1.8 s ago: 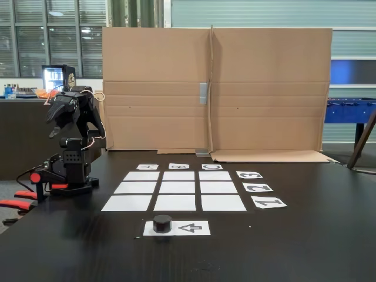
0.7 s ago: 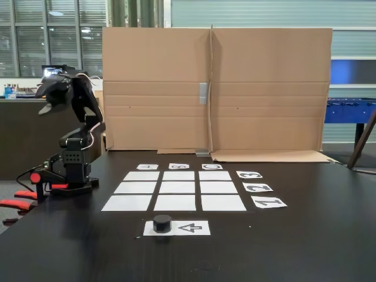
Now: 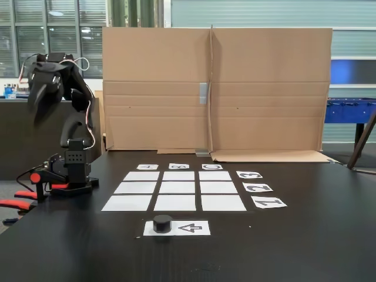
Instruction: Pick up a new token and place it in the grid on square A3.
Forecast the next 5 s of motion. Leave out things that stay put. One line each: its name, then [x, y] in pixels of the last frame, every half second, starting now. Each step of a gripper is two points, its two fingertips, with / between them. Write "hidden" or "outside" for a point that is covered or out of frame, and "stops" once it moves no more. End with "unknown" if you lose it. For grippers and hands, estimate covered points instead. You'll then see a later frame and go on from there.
black robot gripper: [36, 126]/[31, 113] [40, 163]/[34, 155] [70, 196]/[70, 200] [101, 198]/[107, 201] [132, 199]/[144, 202] [147, 207]/[163, 211] [151, 213]/[169, 218] [155, 219]/[174, 224] [157, 221]/[176, 227] [158, 222]/[175, 228] [159, 223]/[172, 229]

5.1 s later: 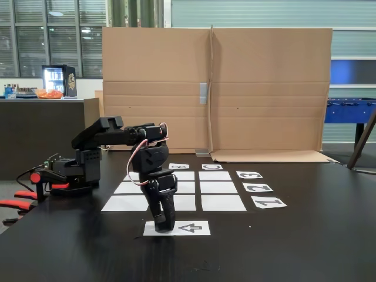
black cylindrical token: [163, 223] [163, 223] [165, 200] [173, 155] [173, 122] [161, 125] [149, 129] [146, 137] [146, 148] [144, 157] [142, 165]
black robot gripper: [159, 223]/[171, 229] [159, 223]/[171, 229] [161, 202]/[173, 204] [168, 160]/[180, 157] [169, 127]/[182, 122] [157, 130]/[170, 124] [145, 133]/[157, 127] [142, 141]/[152, 136] [142, 152]/[152, 148] [141, 161]/[150, 157] [138, 169]/[146, 166]

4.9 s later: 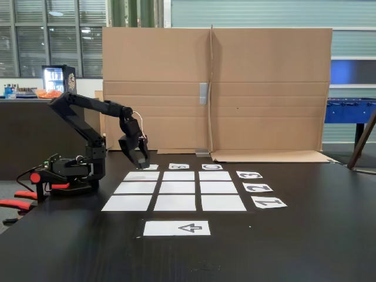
black cylindrical token: [143, 164] [139, 170] [137, 174] stops
black robot gripper: [139, 168]/[147, 164] [136, 174]/[142, 171] [134, 177]/[140, 175] [134, 177]/[140, 174] [134, 177]/[140, 174] [134, 177]/[142, 172] [134, 177]/[144, 168] [140, 172]/[151, 157] [154, 153]/[163, 136] [166, 124]/[171, 102] [162, 106]/[169, 77]

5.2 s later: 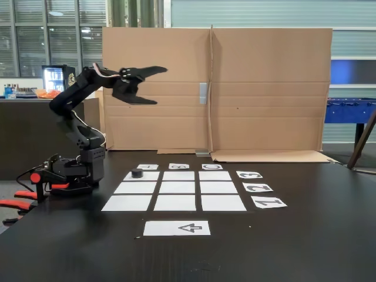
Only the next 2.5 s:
black robot gripper: [157, 103]/[167, 70] [97, 118]/[102, 83] [57, 146]/[53, 133] [52, 173]/[49, 170] [55, 177]/[52, 176] [57, 181]/[55, 182]

